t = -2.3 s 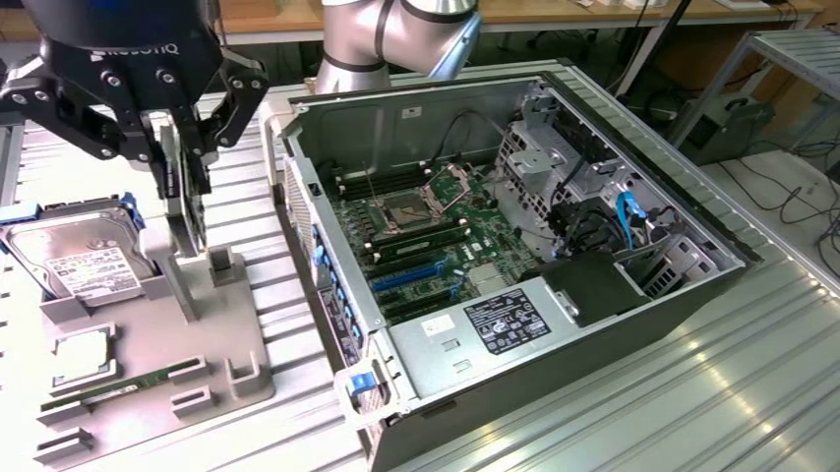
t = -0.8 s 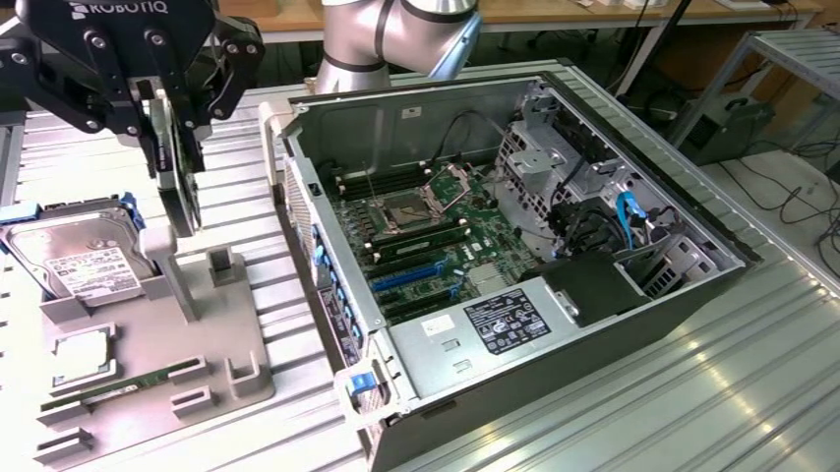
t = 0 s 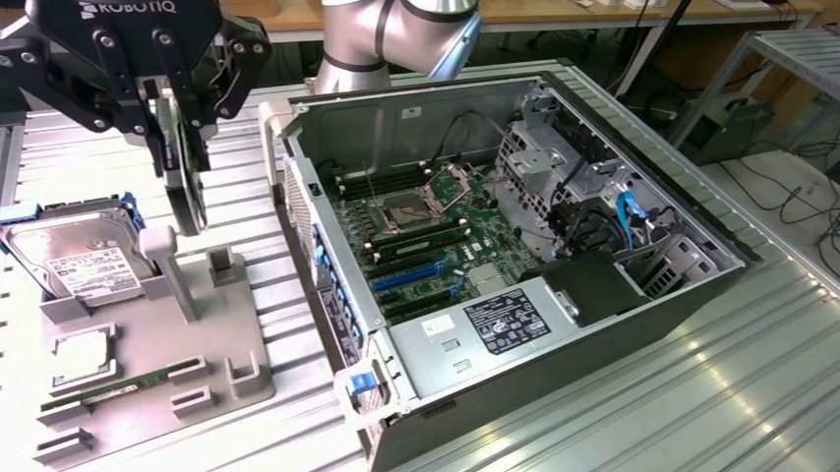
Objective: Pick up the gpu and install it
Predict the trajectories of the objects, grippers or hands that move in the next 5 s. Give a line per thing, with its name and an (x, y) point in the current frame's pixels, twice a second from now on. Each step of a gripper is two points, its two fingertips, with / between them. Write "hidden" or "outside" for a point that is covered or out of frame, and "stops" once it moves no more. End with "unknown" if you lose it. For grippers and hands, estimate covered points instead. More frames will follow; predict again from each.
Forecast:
green graphics card with black fan: (177, 161) (188, 159) (198, 158) (209, 156) (220, 154) (231, 151) (242, 150) (252, 149) (259, 147) (268, 145) (278, 143)
gripper: (199, 163)/(171, 167) (211, 161)/(183, 165) (220, 160)/(193, 164) (229, 158)/(202, 162) (237, 157)/(210, 161) (246, 156)/(219, 159) (257, 154)/(231, 157) (263, 153)/(237, 156) (269, 152)/(244, 155) (278, 150)/(252, 154) (286, 149)/(261, 153)

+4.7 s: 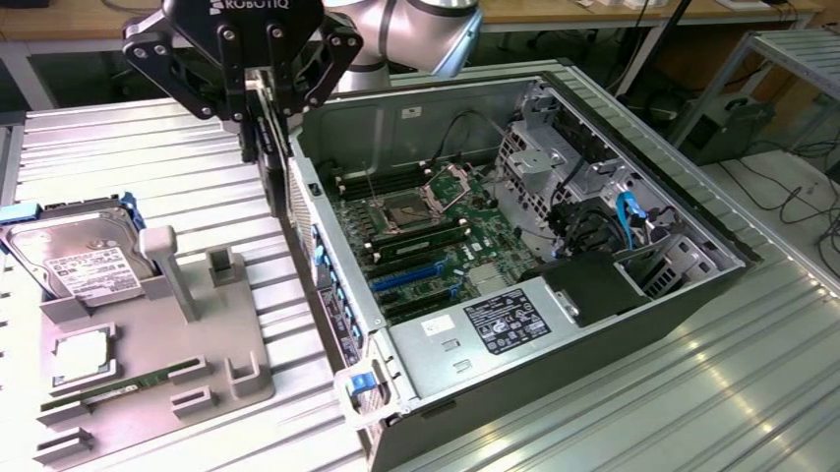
green graphics card with black fan: (272, 144) (282, 143) (292, 141) (302, 140) (312, 138) (322, 137) (330, 135) (337, 134) (344, 133) (350, 132) (357, 131)
gripper: (281, 150)/(255, 153) (289, 149)/(265, 152) (298, 147)/(274, 151) (306, 146)/(282, 149) (318, 144)/(294, 147) (326, 143)/(303, 146) (332, 142)/(309, 145) (339, 141)/(316, 144) (345, 140)/(323, 143) (352, 138)/(330, 142) (359, 137)/(337, 140)

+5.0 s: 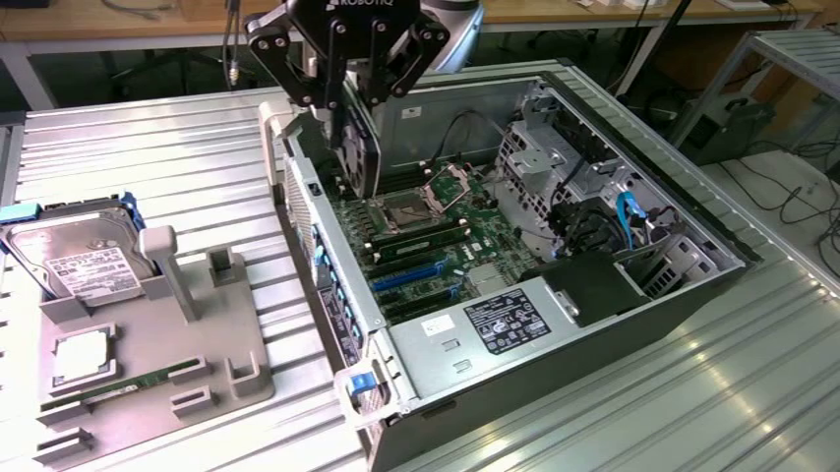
green graphics card with black fan: (357, 131) (364, 130) (374, 128) (383, 126) (390, 125) (396, 124) (401, 123) (406, 123) (412, 122) (421, 120) (430, 119)
gripper: (359, 137)/(337, 140) (367, 136)/(345, 139) (374, 135)/(352, 138) (385, 133)/(364, 136) (391, 132)/(370, 135) (397, 131)/(377, 134) (402, 130)/(382, 133) (407, 130)/(387, 132) (414, 129)/(394, 131) (423, 127)/(403, 130) (432, 126)/(413, 129)

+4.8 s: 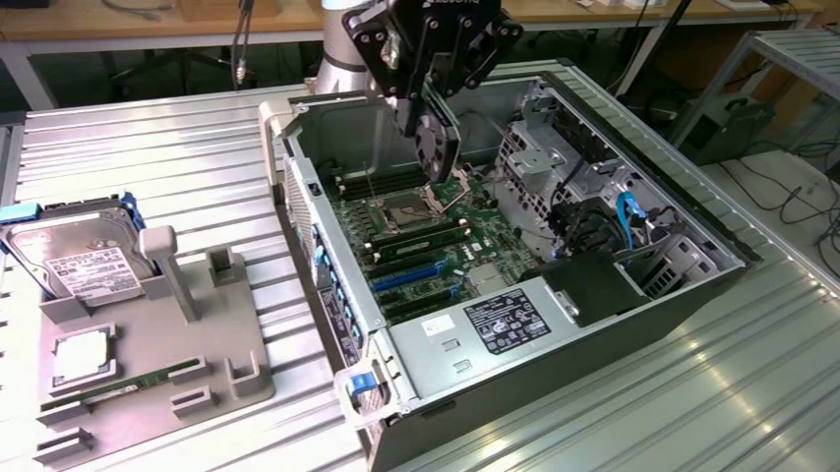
green graphics card with black fan: (427, 119) (436, 118) (445, 118) (457, 117) (468, 116) (476, 114) (483, 113) (490, 112) (496, 110) (504, 109) (513, 108)
gripper: (428, 127)/(408, 129) (440, 125)/(421, 128) (449, 124)/(431, 127) (463, 123)/(445, 126) (472, 123)/(454, 125) (479, 123)/(462, 125) (487, 122)/(470, 125) (494, 122)/(477, 125) (501, 122)/(485, 124) (510, 121)/(494, 124) (518, 121)/(503, 123)

